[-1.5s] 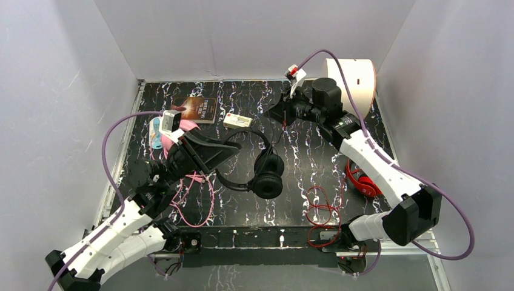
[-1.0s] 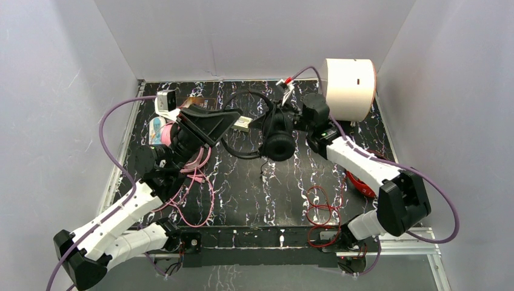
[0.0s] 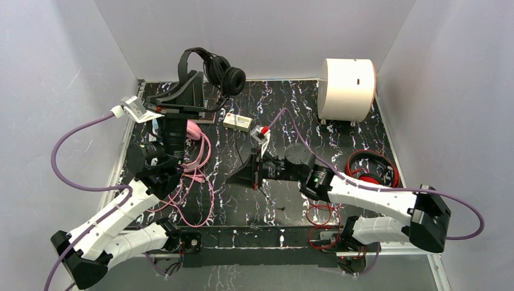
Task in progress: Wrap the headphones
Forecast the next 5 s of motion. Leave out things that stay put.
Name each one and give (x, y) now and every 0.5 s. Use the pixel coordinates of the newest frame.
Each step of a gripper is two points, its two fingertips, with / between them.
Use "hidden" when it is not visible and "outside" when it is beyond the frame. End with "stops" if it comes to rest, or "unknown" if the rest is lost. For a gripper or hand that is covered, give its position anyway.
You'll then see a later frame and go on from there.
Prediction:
black headphones with cable: (214, 79) (219, 110) (224, 141) (228, 164) (240, 154) (254, 139) (250, 129) (243, 120) (249, 145) (257, 180) (259, 194)
robot's left gripper: (195, 71)/(199, 71) (195, 82)/(200, 82) (223, 126)/(227, 127) (224, 151)/(226, 152) (237, 149)/(237, 151) (238, 118)/(237, 120) (230, 83)/(233, 84) (234, 102)/(238, 102) (244, 129)/(248, 130) (259, 166)/(261, 167) (261, 168)/(262, 167)
robot's right gripper: (226, 180)/(226, 180) (243, 191)/(243, 191) (268, 133)/(268, 133) (270, 108)/(270, 108) (256, 122)/(256, 122) (247, 134)/(247, 134) (235, 142)/(235, 142) (248, 154)/(248, 154) (248, 159)/(248, 159) (254, 183)/(254, 182) (259, 194)/(255, 178)

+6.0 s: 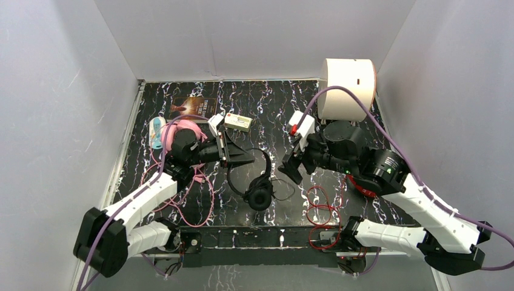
black headphones with cable: (253, 179) (250, 164) (240, 142) (229, 119) (242, 126) (255, 141) (268, 151) (279, 155) (281, 162) (265, 153) (251, 145)
robot's left gripper: (254, 160)/(254, 159) (249, 146)/(249, 143) (237, 115)/(235, 112) (231, 90)/(231, 90) (241, 90)/(240, 90) (273, 126)/(273, 126) (272, 131)/(272, 131) (236, 128)/(246, 121) (251, 161)/(271, 162) (244, 161)/(244, 161) (217, 138)/(217, 138)
robot's right gripper: (278, 168)/(293, 144) (298, 136)/(320, 131) (288, 157)/(299, 147) (269, 160)/(276, 146) (276, 138)/(292, 132) (282, 141)/(292, 130) (266, 130)/(269, 126) (279, 129)/(280, 128) (279, 147)/(280, 147) (271, 149)/(279, 142) (285, 117)/(305, 106)

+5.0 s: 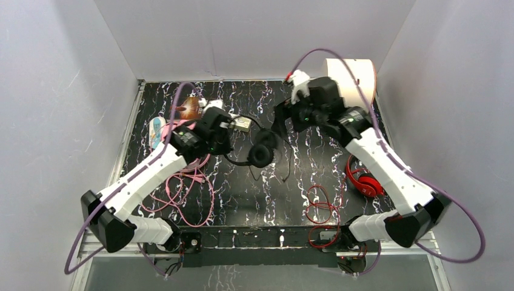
black headphones with cable: (251, 145) (247, 144) (243, 143) (241, 144) (241, 146) (232, 136) (217, 119) (219, 117) (225, 124) (227, 125) (223, 116)
robot's left gripper: (228, 147)/(228, 147) (218, 137)/(218, 137) (225, 138)/(225, 138) (227, 140)/(227, 140) (226, 144)/(227, 144) (214, 141)/(214, 141) (183, 125)/(184, 125) (207, 127)/(207, 127) (216, 139)/(216, 139) (218, 137)/(218, 137) (218, 126)/(218, 126)
robot's right gripper: (272, 128)/(292, 117) (282, 139)/(293, 128) (277, 151)/(279, 137) (268, 154)/(268, 137) (266, 147)/(267, 133) (269, 133)/(269, 133) (289, 156)/(289, 156) (285, 160)/(298, 153) (261, 149)/(266, 128) (252, 158)/(257, 136) (252, 160)/(254, 151)

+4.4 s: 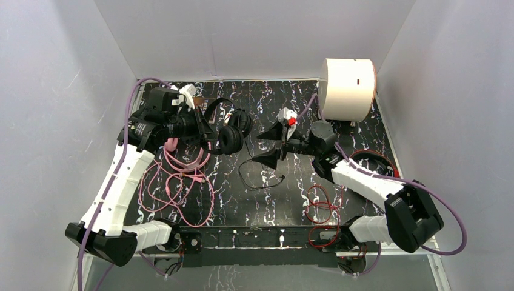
black headphones with cable: (227, 128) (224, 119) (220, 102) (215, 86) (216, 101) (226, 133) (227, 144) (227, 134) (227, 124) (227, 116) (225, 115)
robot's left gripper: (218, 138)/(218, 138) (218, 131)/(218, 131) (215, 115)/(215, 115) (198, 88)/(199, 88) (186, 107)/(186, 107) (204, 129)/(205, 129) (208, 138)/(208, 138) (228, 143)/(228, 143) (230, 127)/(230, 127) (223, 127)/(223, 127) (222, 127)/(222, 127)
robot's right gripper: (252, 157)/(257, 136) (251, 162)/(255, 145) (249, 159)/(249, 159) (235, 175)/(235, 175) (222, 184)/(222, 184) (242, 148)/(242, 148) (266, 121)/(266, 121) (255, 139)/(257, 136) (243, 136)/(249, 127) (251, 152)/(264, 138) (251, 165)/(259, 156)

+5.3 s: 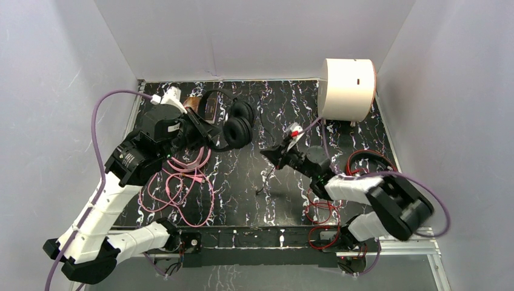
black headphones with cable: (228, 122) (176, 95) (164, 101) (141, 100) (187, 98) (205, 120) (229, 143) (228, 151) (209, 141) (217, 150) (219, 155)
robot's left gripper: (220, 131)/(220, 131) (159, 117)/(159, 117) (145, 103)/(145, 103) (99, 125)/(99, 125) (155, 105)/(155, 105) (208, 120)/(208, 120) (238, 147)/(238, 147) (238, 156)/(238, 156) (187, 139)/(187, 139) (191, 135)/(191, 135) (189, 139)/(189, 139)
robot's right gripper: (263, 148)/(263, 148) (340, 110)/(340, 110) (368, 125)/(368, 125) (398, 124)/(398, 124) (372, 120)/(376, 120) (285, 154)/(301, 141) (250, 155)/(253, 137) (261, 138)/(261, 138) (286, 126)/(286, 126) (283, 133)/(283, 133) (305, 122)/(305, 122)

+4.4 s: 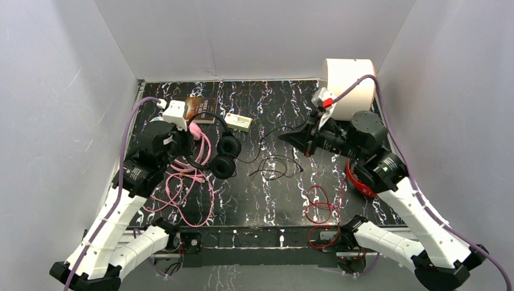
black headphones with cable: (216, 149) (219, 154) (221, 160) (219, 145) (212, 109) (214, 103) (225, 130) (232, 144) (230, 130) (224, 108) (224, 99)
robot's left gripper: (192, 135)/(192, 135) (192, 141)/(192, 141) (206, 149)/(206, 149) (209, 138)/(210, 138) (202, 107)/(202, 107) (180, 103)/(180, 103) (203, 128)/(203, 128) (208, 140)/(208, 140) (213, 137)/(213, 137) (209, 112)/(209, 112) (211, 106)/(211, 106)
robot's right gripper: (279, 135)/(279, 135) (303, 121)/(303, 121) (283, 84)/(283, 84) (277, 124)/(277, 124) (233, 162)/(233, 161) (233, 175)/(233, 175) (237, 139)/(238, 137) (263, 120)/(267, 116) (277, 149)/(289, 137) (267, 152)/(273, 137) (243, 155)/(251, 145)

